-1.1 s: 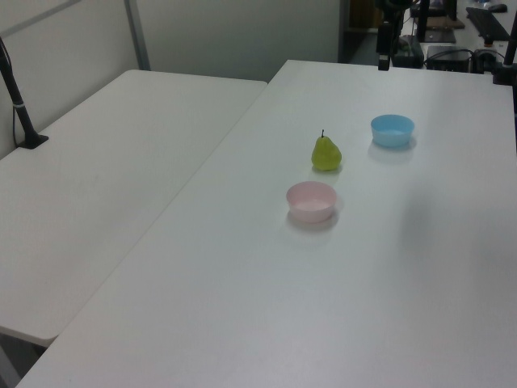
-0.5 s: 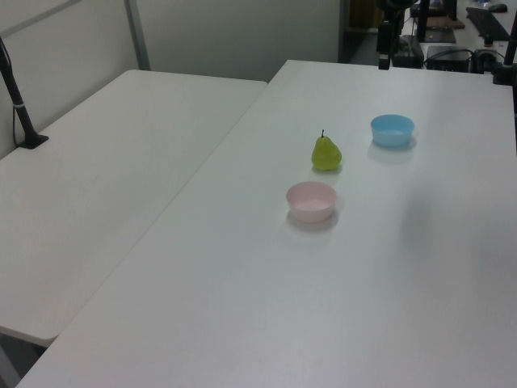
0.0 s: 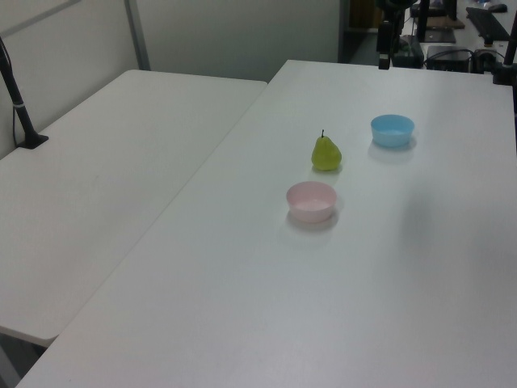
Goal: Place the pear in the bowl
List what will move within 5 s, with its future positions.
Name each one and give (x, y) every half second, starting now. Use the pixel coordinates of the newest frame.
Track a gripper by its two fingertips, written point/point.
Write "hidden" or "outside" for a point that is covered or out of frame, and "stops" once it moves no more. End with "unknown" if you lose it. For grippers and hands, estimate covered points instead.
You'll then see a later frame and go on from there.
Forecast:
green pear: (326, 154) (326, 154) (326, 154) (326, 154) (326, 154) (326, 153) (325, 150) (322, 145) (318, 162) (309, 181) (309, 195)
gripper: (393, 52)/(384, 67) (382, 55)/(373, 71) (352, 88)/(343, 104) (338, 119)/(332, 137) (335, 131)/(331, 150) (331, 142)/(328, 160) (330, 144)/(328, 159) (327, 137)/(323, 152) (324, 157)/(318, 173) (315, 174)/(309, 191) (313, 187)/(307, 204)

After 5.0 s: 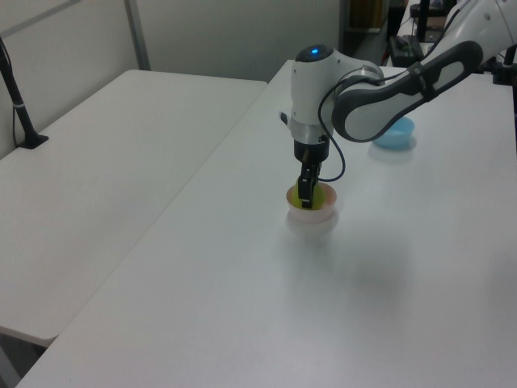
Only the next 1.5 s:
gripper: (313, 187)/(308, 204) (313, 178)/(305, 201) (330, 128)/(321, 149) (376, 67)/(367, 85)

